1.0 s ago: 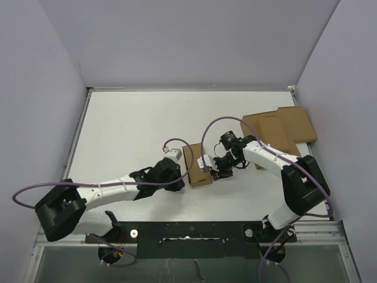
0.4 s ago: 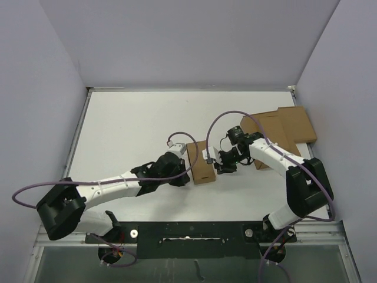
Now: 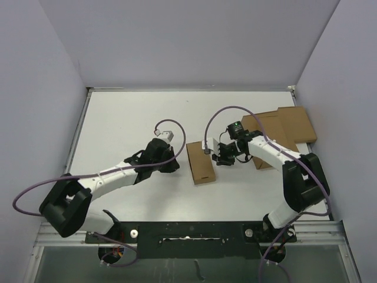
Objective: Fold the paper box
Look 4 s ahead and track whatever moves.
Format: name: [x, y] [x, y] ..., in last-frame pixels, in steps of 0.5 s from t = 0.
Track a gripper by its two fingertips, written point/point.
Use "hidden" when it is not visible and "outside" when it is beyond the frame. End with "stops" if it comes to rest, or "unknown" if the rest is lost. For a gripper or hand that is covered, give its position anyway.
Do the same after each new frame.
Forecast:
robot's left gripper: [178, 166]/[179, 166] [188, 159]/[190, 159] [161, 141]/[174, 146] [153, 122]/[169, 131] [151, 110]/[168, 119] [148, 103]/[166, 111] [148, 102]/[166, 110] [144, 101]/[164, 109] [143, 99]/[164, 107]
robot's right gripper: [217, 165]/[217, 162] [216, 163]/[216, 160] [233, 148]/[235, 138] [243, 122]/[256, 99] [252, 97]/[271, 82] [257, 92]/[278, 79] [257, 94]/[275, 80] [262, 90]/[283, 78] [267, 86]/[289, 75]

